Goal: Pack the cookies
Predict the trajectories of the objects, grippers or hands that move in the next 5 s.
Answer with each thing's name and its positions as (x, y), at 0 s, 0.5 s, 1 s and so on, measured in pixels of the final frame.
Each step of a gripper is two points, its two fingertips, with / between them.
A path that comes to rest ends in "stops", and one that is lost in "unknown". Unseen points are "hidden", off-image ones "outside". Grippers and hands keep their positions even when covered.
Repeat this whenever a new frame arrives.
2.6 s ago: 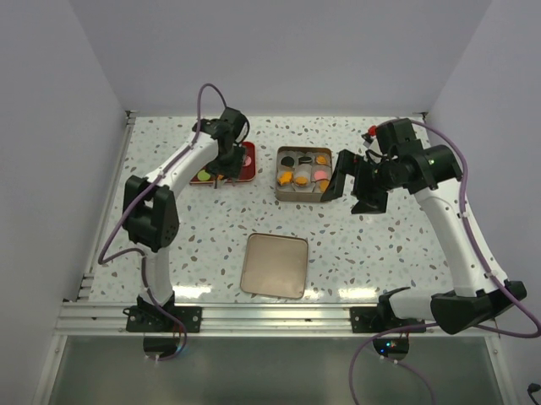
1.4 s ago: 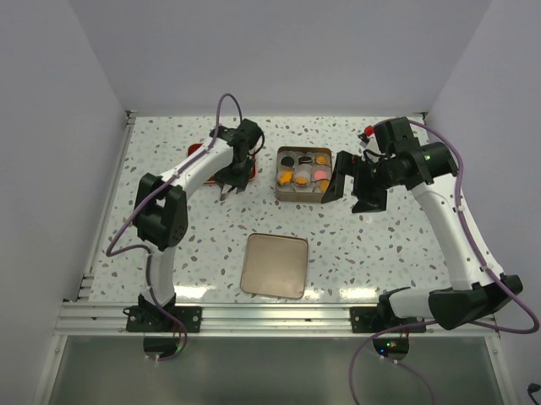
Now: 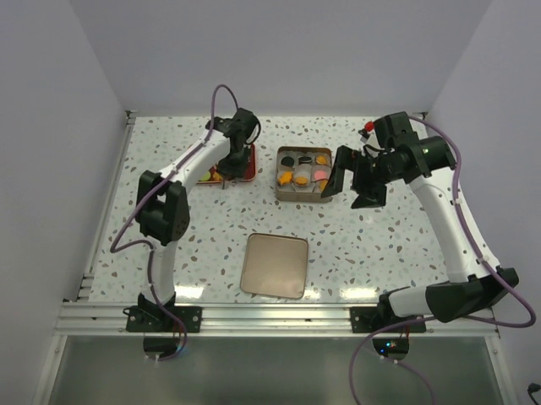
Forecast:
pink round cookie: hidden hidden (297, 175) (301, 183) (303, 187) stops
metal tongs: (236, 167) (258, 174) (279, 182) (280, 188) (282, 188) (231, 172) (169, 174) (165, 197) stops
robot's left gripper: (227, 178)/(236, 181) (254, 175)/(264, 179) (269, 197)/(278, 201) (271, 204)/(279, 208) (270, 206)/(283, 213) (233, 168)/(248, 172) (157, 193)/(170, 190) (158, 210)/(178, 206) (153, 202)/(180, 195) (190, 196)/(217, 189) (187, 198)/(214, 191)
robot's right gripper: (323, 195)/(352, 205) (322, 189)/(351, 199) (327, 194)/(356, 204) (331, 201)/(360, 213) (332, 206)/(361, 220) (332, 209)/(361, 223) (329, 208)/(357, 222) (323, 209)/(351, 222) (309, 243)/(337, 249) (308, 256)/(323, 256) (306, 259)/(316, 259)

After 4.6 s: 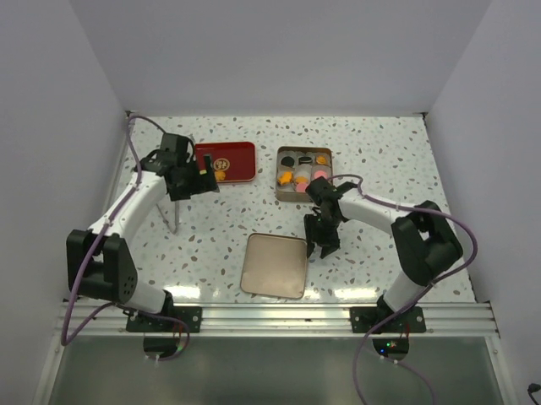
gold square tin lid: (275, 266) (276, 266) (277, 261) (264, 224) (267, 208) (266, 196) (265, 180) (264, 166) (258, 152) (254, 146) (250, 140)
robot's left gripper: (191, 197)/(217, 190) (187, 199)/(215, 192) (195, 198)/(221, 193) (217, 197)/(237, 198) (232, 198)/(245, 201) (252, 197)/(252, 197) (250, 171)/(252, 171) (253, 168)/(255, 169) (237, 155)/(240, 157) (240, 153)/(243, 156) (233, 147)/(244, 159)
robot's right gripper: (308, 256)/(321, 257) (307, 259)/(315, 259) (310, 260)/(311, 260) (300, 212)/(301, 212) (304, 207)/(305, 207) (298, 197)/(298, 198) (288, 147)/(308, 169) (273, 109)/(279, 143) (264, 103)/(269, 139) (261, 121)/(263, 132) (263, 132)/(264, 135)

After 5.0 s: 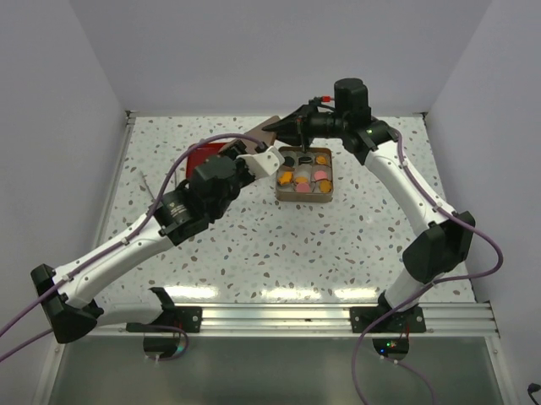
gold square tin lid: (250, 140) (269, 131) (315, 171) (312, 157) (304, 163) (307, 169) (308, 174) (309, 177) (308, 171) (306, 166) (304, 169)
robot's left gripper: (233, 147)/(244, 159) (217, 134)/(244, 160) (221, 111)/(254, 126) (246, 150)/(268, 151) (260, 166)/(278, 163) (266, 168)/(283, 163) (267, 169)/(283, 165) (267, 171)/(284, 167) (268, 173)/(284, 169) (271, 176)/(286, 171) (274, 185)/(289, 182)
robot's right gripper: (263, 132)/(264, 135) (287, 125)/(288, 128) (324, 161)/(326, 163) (325, 149)/(326, 150) (321, 156)/(322, 158) (325, 159)/(327, 167) (330, 172)/(335, 183) (333, 180)/(337, 188) (333, 174)/(336, 179) (331, 171)/(334, 176) (326, 170)/(331, 177)

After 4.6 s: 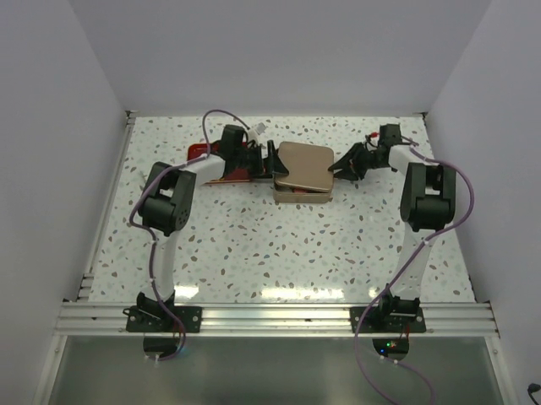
gold square tin lid: (304, 166) (303, 170) (303, 171) (303, 172) (303, 173) (303, 174) (299, 177) (295, 181) (292, 186) stops
square cookie tin: (303, 175) (303, 176) (303, 178) (303, 179) (303, 181) (302, 181) (298, 184) (294, 187) (292, 192) stops
robot's left gripper: (273, 176)/(288, 173) (274, 187)/(289, 184) (274, 198)/(287, 195) (273, 203)/(285, 200) (270, 165)/(284, 164) (286, 134)/(293, 132) (293, 142)/(299, 141) (284, 158)/(289, 157) (272, 160)/(283, 159) (247, 150)/(264, 147) (268, 167)/(272, 167)
robot's right gripper: (329, 170)/(332, 176) (326, 171)/(331, 178) (326, 174)/(331, 182) (328, 178)/(332, 184) (328, 178)/(332, 184) (327, 180)/(332, 185) (321, 179)/(326, 184) (315, 179)/(323, 186) (314, 183)/(322, 190) (312, 188)/(321, 194) (313, 192)/(322, 199)

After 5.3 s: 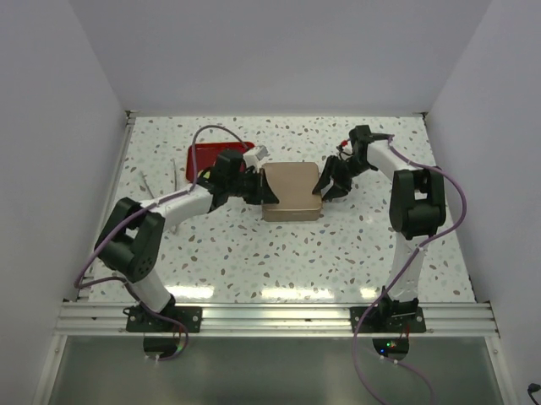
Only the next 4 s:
robot's left gripper: (278, 201)/(278, 201) (272, 226)/(272, 226) (238, 184)/(257, 186) (167, 189)/(198, 184) (155, 213)/(184, 207) (163, 190)/(190, 188) (163, 195)/(191, 195) (162, 191)/(190, 191) (162, 191)/(190, 191)
robot's right gripper: (313, 193)/(322, 199) (314, 194)/(323, 200) (320, 178)/(337, 187) (335, 206)/(354, 212) (332, 214)/(351, 218) (336, 203)/(361, 208) (331, 198)/(356, 204) (339, 201)/(367, 198) (349, 199)/(377, 198)

